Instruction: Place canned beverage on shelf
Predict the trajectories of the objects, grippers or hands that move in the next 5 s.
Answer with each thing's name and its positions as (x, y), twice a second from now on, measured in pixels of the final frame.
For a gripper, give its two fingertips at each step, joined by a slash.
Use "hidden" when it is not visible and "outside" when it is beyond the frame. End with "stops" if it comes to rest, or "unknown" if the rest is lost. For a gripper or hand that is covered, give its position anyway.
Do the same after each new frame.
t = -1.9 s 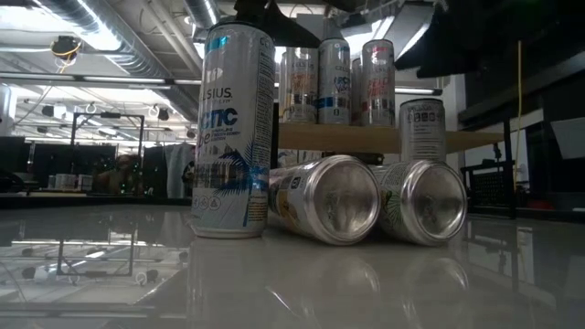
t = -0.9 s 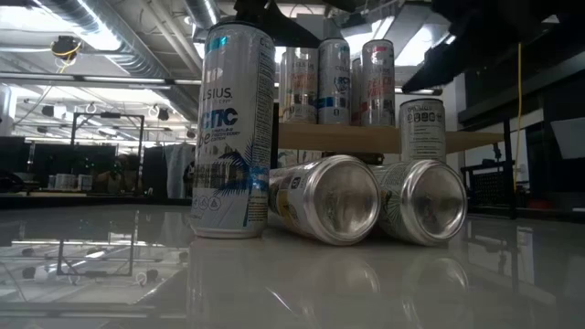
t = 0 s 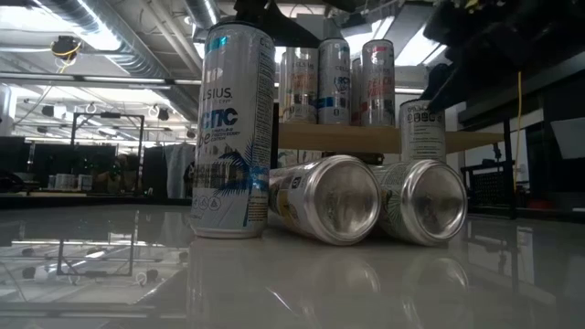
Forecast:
white and yellow Celsius can: (423, 161) (423, 161) (420, 161) (419, 160) (425, 130) (468, 132) (468, 157) (468, 163) stops
robot's right gripper: (426, 109)/(410, 118) (417, 118)/(409, 126) (412, 118)/(411, 126) (406, 118)/(413, 128) (411, 86)/(423, 98) (449, 88)/(467, 99) (450, 122)/(474, 124) (446, 129)/(474, 130) (449, 135)/(482, 134) (450, 135)/(482, 134) (455, 104)/(484, 100)

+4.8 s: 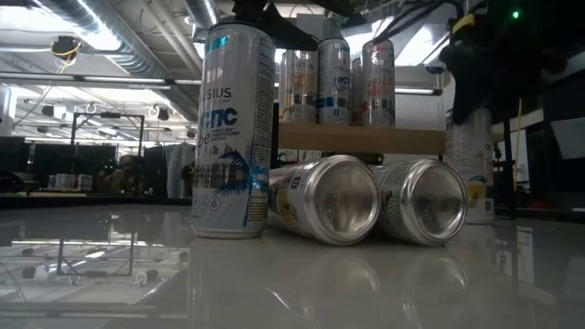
robot's right gripper: (454, 124)/(486, 122) (443, 76)/(464, 75) (514, 46)/(469, 53) (508, 58)/(467, 66) (490, 105)/(450, 109) (481, 117)/(441, 122) (480, 125)/(441, 131) (488, 126)/(443, 130) (486, 130)/(439, 130) stops

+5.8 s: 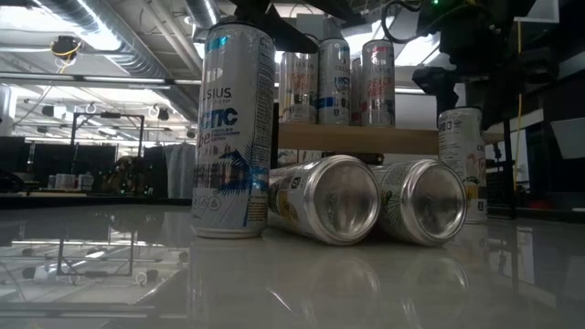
white and yellow Celsius can: (463, 164) (454, 155) (445, 146) (441, 99) (435, 89) (429, 88) (423, 87) (409, 94) (405, 96) stops
robot's left gripper: (319, 49)/(352, 20) (319, 49)/(352, 19) (319, 53)/(351, 25) (319, 54)/(351, 27) (319, 54)/(351, 27) (319, 54)/(351, 27) (317, 57)/(350, 30) (316, 61)/(349, 36) stops
robot's right gripper: (477, 128)/(442, 129) (469, 125)/(445, 132) (456, 110)/(437, 118) (449, 62)/(431, 73) (452, 31)/(437, 40) (436, 45)/(422, 51) (429, 59)/(420, 65) (415, 73)/(409, 78) (409, 74)/(403, 78) stops

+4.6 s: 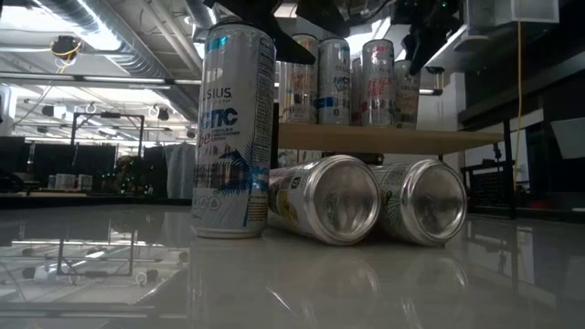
robot's left gripper: (316, 61)/(349, 36) (316, 61)/(349, 36) (316, 61)/(349, 36) (316, 61)/(349, 36) (316, 61)/(349, 36) (316, 61)/(348, 38) (312, 50)/(341, 24) (317, 47)/(342, 21) (315, 51)/(340, 27) stops
robot's right gripper: (410, 74)/(404, 77) (410, 73)/(403, 77) (410, 74)/(403, 77) (404, 71)/(397, 75) (414, 52)/(408, 57) (463, 10)/(459, 30) (439, 53)/(442, 66) (424, 95)/(435, 99) (404, 117)/(416, 119) (389, 124)/(401, 123) (392, 114)/(403, 114)

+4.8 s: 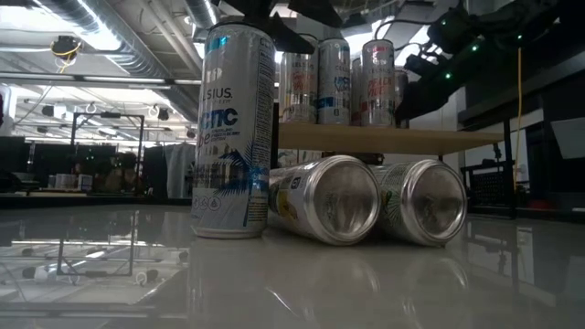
robot's left gripper: (315, 51)/(340, 28) (315, 52)/(340, 28) (315, 52)/(340, 28) (315, 52)/(340, 28) (315, 51)/(340, 28) (315, 51)/(340, 28) (315, 51)/(340, 28) (315, 51)/(340, 28) (316, 35)/(340, 2) (289, 6)/outside (224, 4)/outside
robot's right gripper: (390, 121)/(402, 120) (400, 116)/(410, 116) (408, 121)/(421, 117) (406, 116)/(421, 111) (404, 111)/(416, 110) (399, 107)/(413, 106) (397, 119)/(411, 117) (401, 120)/(418, 115) (415, 105)/(429, 107) (405, 74)/(411, 87) (409, 41)/(403, 67)

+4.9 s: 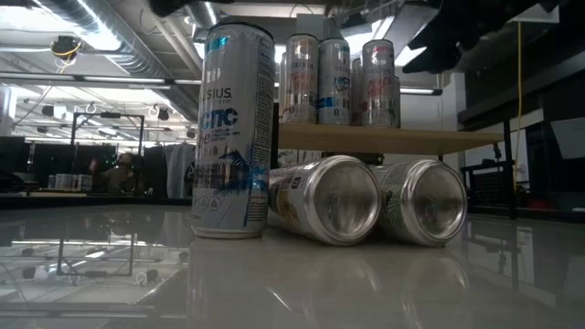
white and blue Celsius Arctic Vibe can: (233, 131) (233, 131) (239, 130) (244, 129) (247, 131) (260, 128) (279, 118) (304, 99) (343, 58) (365, 33) (367, 32)
silver can with yellow label: (324, 198) (324, 198) (328, 199) (333, 199) (343, 200) (348, 200) (357, 200) (376, 201) (396, 201) (402, 201) (391, 201)
silver can with green leaf print: (409, 201) (409, 201) (414, 202) (420, 202) (432, 202) (437, 202) (447, 202) (466, 203) (478, 203) (481, 203) (474, 203)
robot's left gripper: (239, 1)/outside (199, 27)/outside (201, 92)/(198, 66) (233, 104)/(242, 77) (257, 93)/(276, 61) (261, 90)/(276, 66) (280, 80)/(301, 53) (299, 57)/(321, 29) (327, 45)/(350, 21) (343, 20)/outside (344, 21)/outside
robot's right gripper: (406, 50)/(403, 72) outside/(416, 45) outside outside outside outside outside/(422, 4) outside/(418, 24) outside/(418, 25) outside/(421, 11) outside/(406, 31)

